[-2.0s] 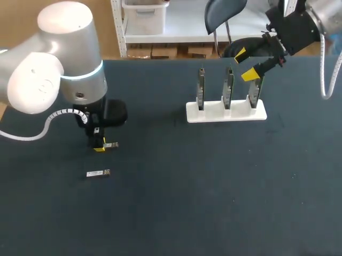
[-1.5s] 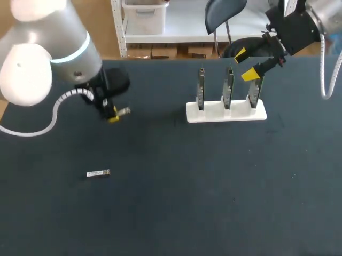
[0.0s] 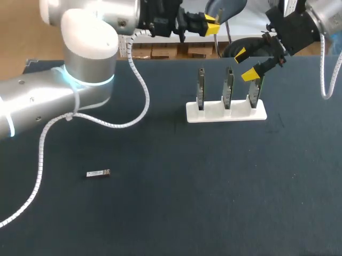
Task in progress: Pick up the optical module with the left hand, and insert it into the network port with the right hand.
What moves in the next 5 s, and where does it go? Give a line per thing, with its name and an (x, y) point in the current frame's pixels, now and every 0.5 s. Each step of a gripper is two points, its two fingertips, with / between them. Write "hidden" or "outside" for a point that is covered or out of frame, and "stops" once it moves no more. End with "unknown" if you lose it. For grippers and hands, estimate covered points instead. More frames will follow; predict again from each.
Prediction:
silver optical module: (217, 20) (226, 30) (234, 40) (235, 46) (235, 48) (235, 50) (234, 51) stops
robot's left gripper: (217, 25)/(218, 28) (231, 35)/(232, 38) (235, 47)/(235, 50) (235, 54)/(236, 56) (235, 54)/(235, 57) (235, 55)/(236, 58) (232, 57)/(233, 60) stops
robot's right gripper: (243, 77)/(236, 61) (243, 77)/(236, 61) (243, 77)/(236, 61) (243, 77)/(236, 61) (243, 77)/(236, 61) (243, 77)/(236, 61) (243, 77)/(236, 61) (243, 77)/(236, 61) (243, 77)/(236, 61) (243, 71)/(237, 54) (243, 57)/(237, 39)

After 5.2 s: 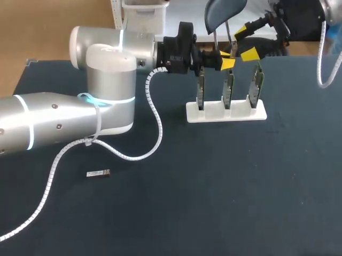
robot's left gripper: (232, 60)/(233, 62) (232, 60)/(233, 62) (232, 60)/(233, 62) (232, 60)/(233, 62) (232, 60)/(233, 62) (232, 60)/(233, 62) (230, 56)/(234, 69) (223, 59)/(229, 77) (221, 66)/(227, 83) stops
robot's right gripper: (242, 57)/(235, 38) (238, 57)/(231, 39) (237, 56)/(230, 38) (234, 55)/(229, 37) (233, 54)/(229, 41) (231, 50)/(230, 47) stops

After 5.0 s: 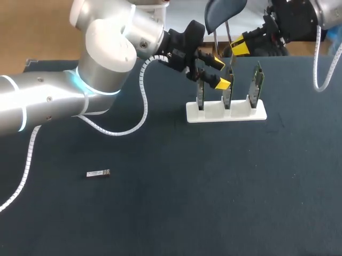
silver optical module: (235, 55) (235, 55) (234, 59) (232, 61) (231, 63) (231, 66) (231, 66) (231, 66) (231, 66) (231, 67) (230, 73)
robot's right gripper: (233, 51)/(232, 48) (233, 51)/(232, 48) (233, 56)/(232, 53) (231, 58)/(230, 55) (229, 59)/(228, 57) (230, 63)/(227, 55) (235, 61)/(229, 44) (234, 54)/(228, 38) (230, 49)/(230, 48) (229, 53)/(229, 53) (230, 61)/(230, 60)

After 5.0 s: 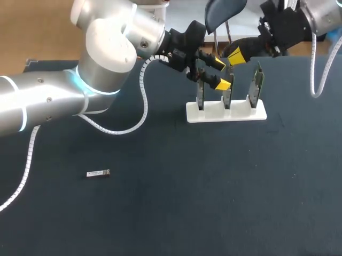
robot's left gripper: (223, 68)/(228, 86) (223, 68)/(228, 86) (223, 68)/(228, 86) (223, 68)/(228, 86) (223, 68)/(228, 86) (223, 68)/(228, 86) (223, 68)/(228, 86) (223, 68)/(228, 86) (223, 68)/(228, 86) (222, 57)/(226, 75) (201, 27)/(204, 51)
robot's right gripper: (230, 61)/(230, 60) (229, 65)/(229, 65) (229, 67)/(229, 67) (230, 58)/(230, 58) (252, 55)/(252, 55) (271, 60)/(271, 60) (273, 63)/(273, 63) (273, 64)/(272, 63) (275, 68)/(269, 59) (277, 71)/(267, 56) (277, 71)/(267, 56)

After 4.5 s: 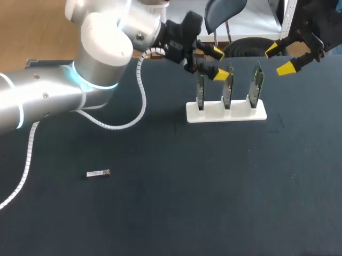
robot's left gripper: (222, 57)/(226, 75) (201, 27)/(204, 51) (130, 59)/(135, 86) (78, 110)/(84, 142) (79, 139)/(83, 173) (82, 151)/(83, 183) (87, 159)/(87, 190) (88, 160)/(87, 190) (91, 163)/(90, 191) (92, 165)/(91, 193) (91, 169)/(91, 192)

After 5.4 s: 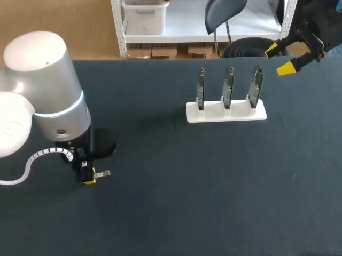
silver optical module: (99, 175) (104, 157) (102, 94) (144, 36) (178, 33) (212, 31) (246, 28) (254, 34) (261, 39) (262, 42) (263, 43)
robot's left gripper: (92, 175)/(92, 183) (96, 162)/(97, 166) (96, 103)/(98, 106) (138, 43)/(141, 46) (189, 20)/(191, 23) (223, 19)/(224, 23) (245, 32)/(246, 36) (255, 42)/(256, 45) (260, 45)/(261, 48) (261, 47)/(262, 50) (262, 49)/(263, 52)

